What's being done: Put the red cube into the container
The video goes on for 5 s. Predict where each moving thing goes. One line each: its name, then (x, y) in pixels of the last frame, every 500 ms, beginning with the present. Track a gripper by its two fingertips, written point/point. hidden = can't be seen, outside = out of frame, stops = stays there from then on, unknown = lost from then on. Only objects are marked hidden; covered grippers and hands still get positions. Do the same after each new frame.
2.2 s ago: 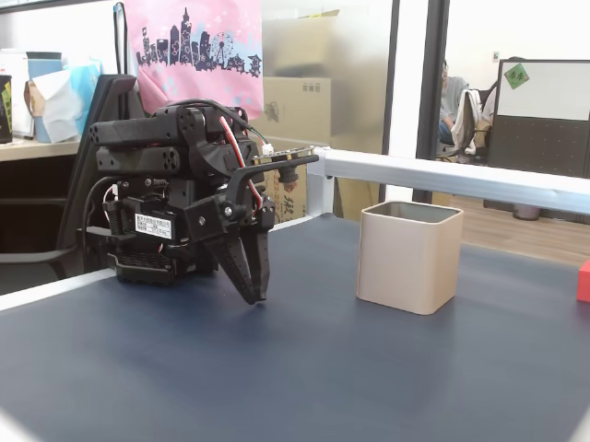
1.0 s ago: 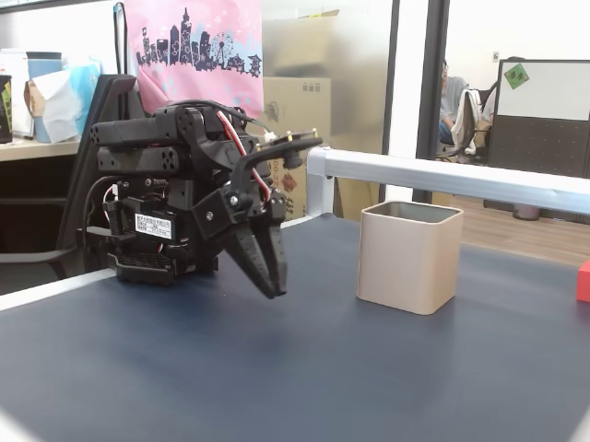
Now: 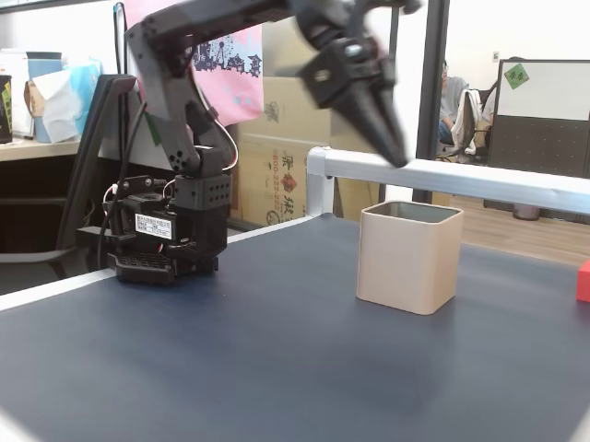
red cube: (588, 281) (588, 281) (588, 281) (588, 281) (588, 281) (588, 281) (588, 281) (588, 281) (587, 275) (585, 265) (572, 252)
black robot gripper: (398, 167)/(405, 163) (501, 178)/(510, 172) (532, 212)/(541, 190) (563, 246)/(573, 207) (577, 264)/(583, 222) (587, 279)/(588, 235) (588, 284)/(588, 248) (588, 284)/(588, 266) (587, 274)/(588, 265) (581, 259)/(586, 249) (565, 240)/(572, 231)

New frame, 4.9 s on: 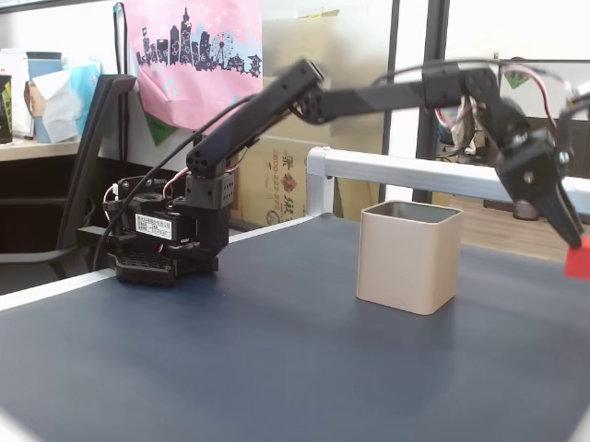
red cube: (584, 258) (525, 228) (467, 199) (431, 181) hidden hidden hidden hidden hidden hidden hidden
black robot gripper: (577, 247)/(584, 237) (517, 215)/(525, 207) (457, 184)/(467, 176) (420, 165)/(431, 157) (417, 166)/(428, 155) (413, 166)/(425, 152) (412, 166)/(424, 150) (412, 166)/(424, 149) (406, 170)/(420, 162) (359, 204)/(370, 199) (298, 268)/(310, 264)

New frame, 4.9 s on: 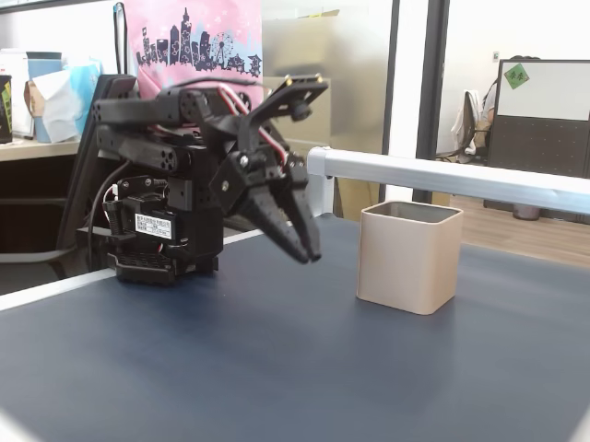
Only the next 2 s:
black robot gripper: (304, 262)/(316, 258) (271, 291)/(283, 287) (255, 303)/(267, 299) (251, 304)/(262, 300) (246, 305)/(257, 302)

